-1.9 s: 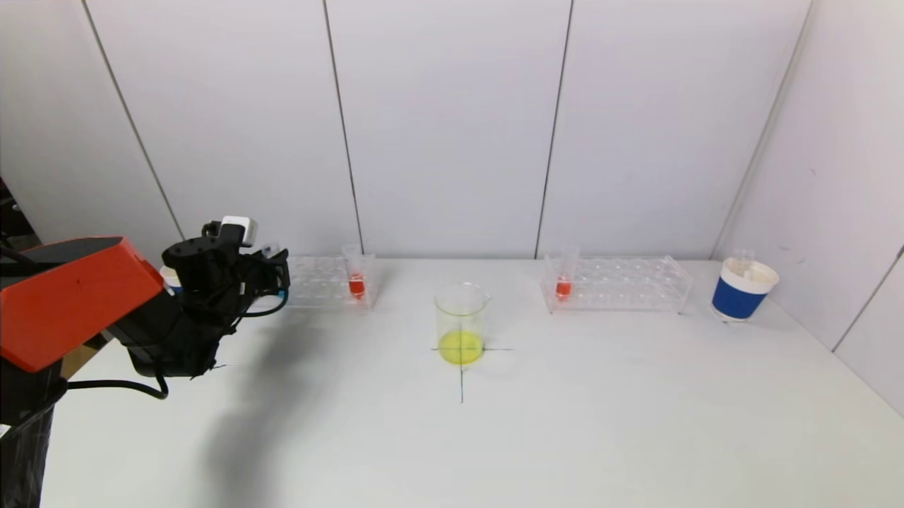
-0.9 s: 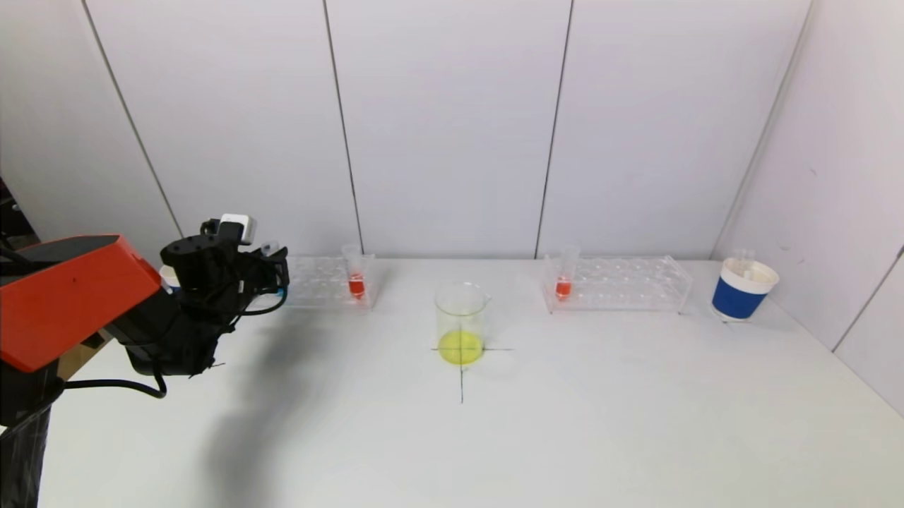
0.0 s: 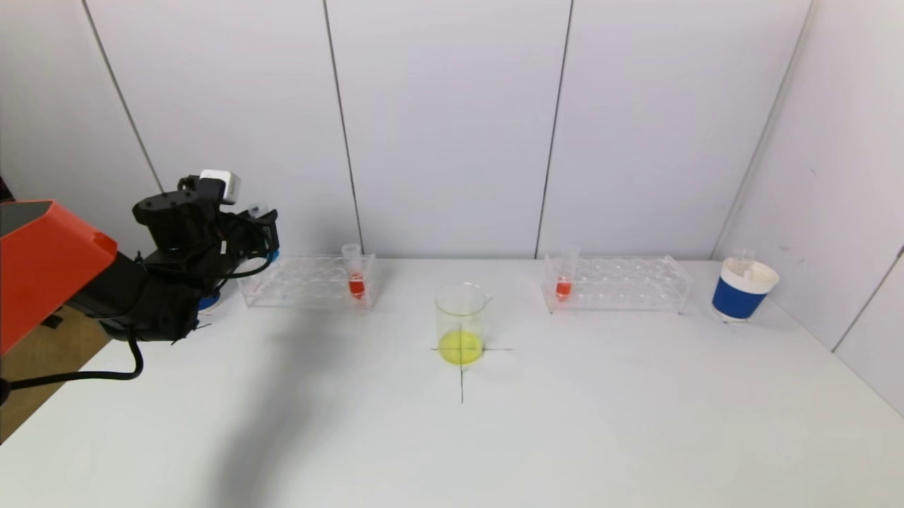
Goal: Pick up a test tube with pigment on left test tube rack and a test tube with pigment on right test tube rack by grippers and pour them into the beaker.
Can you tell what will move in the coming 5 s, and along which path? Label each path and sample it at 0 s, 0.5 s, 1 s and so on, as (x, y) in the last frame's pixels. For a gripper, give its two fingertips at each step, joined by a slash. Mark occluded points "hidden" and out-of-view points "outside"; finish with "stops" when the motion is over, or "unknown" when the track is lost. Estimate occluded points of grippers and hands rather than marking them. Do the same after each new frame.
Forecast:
test tube with blue pigment: (267, 236) (273, 202) (310, 178) (357, 169) (392, 175) (405, 195) (415, 216) (423, 231) (425, 238) (424, 242) (428, 248)
robot's left gripper: (254, 206)/(267, 207) (257, 173)/(270, 174) (291, 138)/(304, 141) (352, 130)/(365, 134) (392, 136)/(404, 145) (413, 161)/(422, 172) (431, 191)/(437, 204) (440, 209)/(445, 223) (446, 217)/(451, 232) (446, 223)/(450, 238) (450, 234)/(452, 248)

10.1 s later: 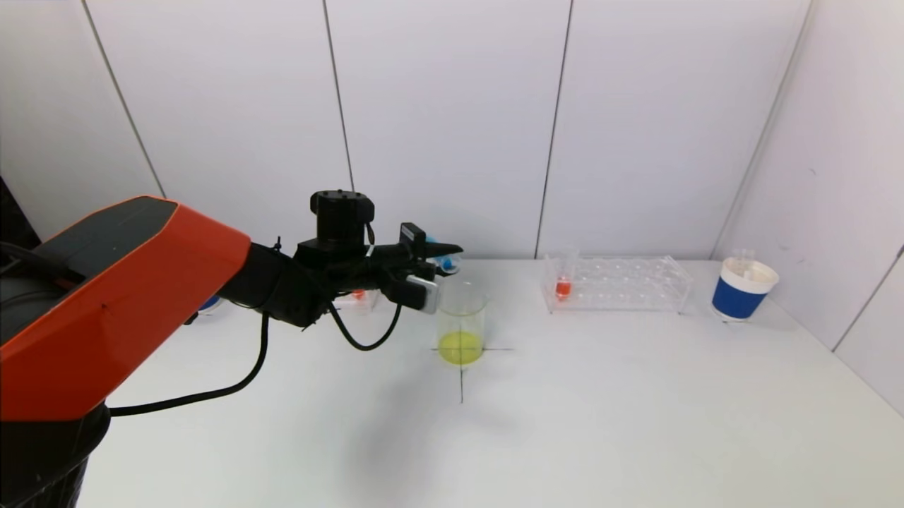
test tube with blue pigment: (441, 254) (445, 253) (449, 253) (449, 253) (449, 248) (449, 244) (450, 241) (451, 241) (450, 239) (447, 234) (432, 221)
robot's left gripper: (459, 245)/(458, 258) (464, 243)/(461, 256) (468, 244)/(465, 257) (467, 244)/(464, 256) (466, 242)/(463, 254) (467, 236)/(463, 248) (468, 235)/(464, 247) (468, 237)/(464, 248) (468, 235)/(463, 246) (466, 229)/(462, 241) (451, 205)/(451, 219)

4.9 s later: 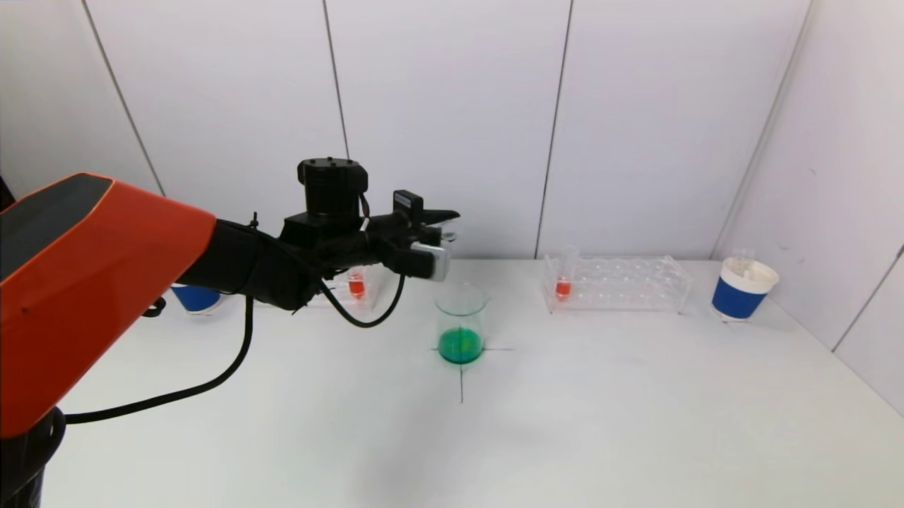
test tube with blue pigment: (435, 224) (414, 201) (374, 158) (313, 144) (233, 167) (179, 207) (166, 223) (175, 238) (177, 252) (180, 264) (186, 273)
robot's left gripper: (454, 208)/(453, 223) (435, 185)/(441, 199) (389, 132)/(400, 143) (305, 109)/(319, 115) (220, 131)/(236, 133) (169, 172)/(185, 173) (151, 189)/(167, 188) (165, 204)/(180, 203) (167, 219)/(181, 218) (162, 228)/(176, 226) (168, 233)/(182, 232)

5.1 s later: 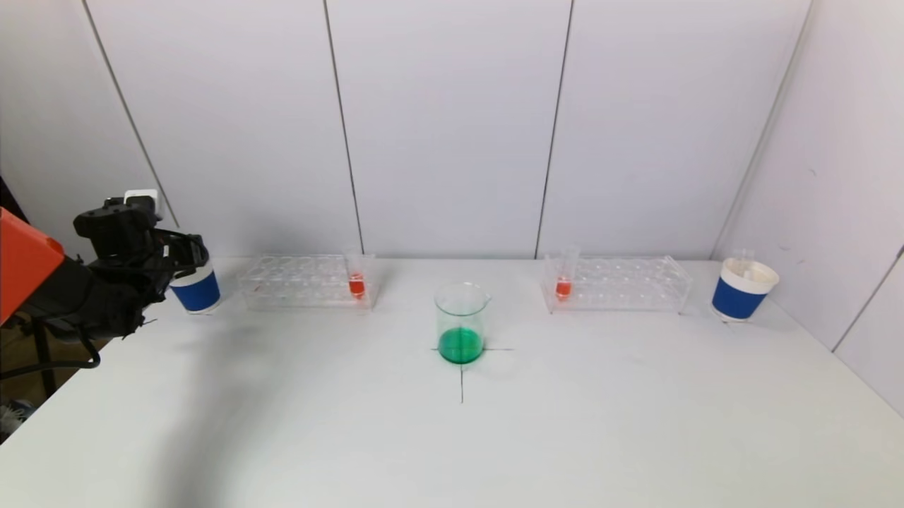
robot's left gripper: (169, 234)/(183, 233) (170, 237)/(184, 235) (170, 235)/(184, 234) (161, 236)/(192, 233) (144, 236)/(205, 229) (138, 217)/(204, 212) (95, 227)/(177, 226) outside/(94, 315) outside/(29, 459) outside outside

